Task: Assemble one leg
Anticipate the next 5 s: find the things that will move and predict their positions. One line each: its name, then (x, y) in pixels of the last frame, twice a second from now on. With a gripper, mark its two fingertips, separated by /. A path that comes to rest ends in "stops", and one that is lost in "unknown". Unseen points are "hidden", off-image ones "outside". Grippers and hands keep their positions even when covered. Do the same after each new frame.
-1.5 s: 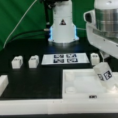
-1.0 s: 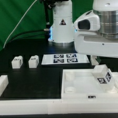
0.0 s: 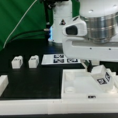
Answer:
white table leg with tags: (103, 78) (103, 78) (103, 78) (103, 78) (104, 78) (108, 77) (112, 76) (111, 76) (112, 76) (113, 76) (115, 76)
gripper: (93, 71)/(117, 73) (88, 71)/(113, 72) (87, 74)/(112, 73) (90, 75)/(116, 73) (95, 75)/(111, 74) (102, 73)/(115, 73) (106, 72)/(117, 71) (106, 72)/(117, 72) (106, 71)/(117, 73) (112, 69)/outside (111, 68)/outside

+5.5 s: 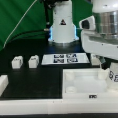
gripper: (106, 69)/outside (104, 72)/outside (103, 74)/outside (106, 74)/outside (107, 74)/outside (106, 73)/(117, 74) (111, 72)/outside (114, 72)/outside (107, 70)/outside (104, 72)/outside (104, 77)/outside

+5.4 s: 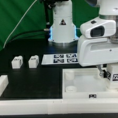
gripper: (106, 77)/outside (107, 77)/(117, 76) (107, 77)/(117, 76) (108, 75)/(117, 78) (111, 75)/outside (106, 73)/outside (102, 73)/outside (100, 76)/outside (100, 77)/outside (106, 76)/(116, 74) (106, 76)/(117, 75)

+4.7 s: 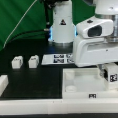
gripper: (106, 76)/(116, 74) (106, 75)/(117, 76) (108, 74)/(117, 77) (111, 74)/(117, 78) (105, 70)/outside (101, 73)/outside (99, 75)/outside (104, 76)/(117, 73) (105, 75)/(116, 74) (105, 74)/(117, 76) (109, 73)/(117, 77)

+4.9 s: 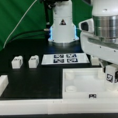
gripper: (109, 73)/(117, 77) (110, 73)/(117, 77) (106, 71)/outside (102, 74)/outside (100, 76)/outside (100, 78)/outside (106, 77)/(116, 75) (107, 76)/(117, 76) (108, 75)/(117, 77) (109, 74)/outside (101, 74)/outside

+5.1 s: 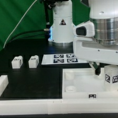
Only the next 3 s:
white table leg with tags: (112, 78) (112, 78) (112, 78) (110, 78) (110, 78) (100, 77) (96, 77)
white square tabletop: (92, 83) (92, 83) (91, 83) (91, 83) (90, 83) (83, 78) (80, 81)
gripper: (100, 74)/outside (99, 77)/outside (100, 78)/outside (105, 77)/(115, 75) (105, 76)/(116, 76) (98, 74)/(109, 77) (90, 71)/(101, 77)

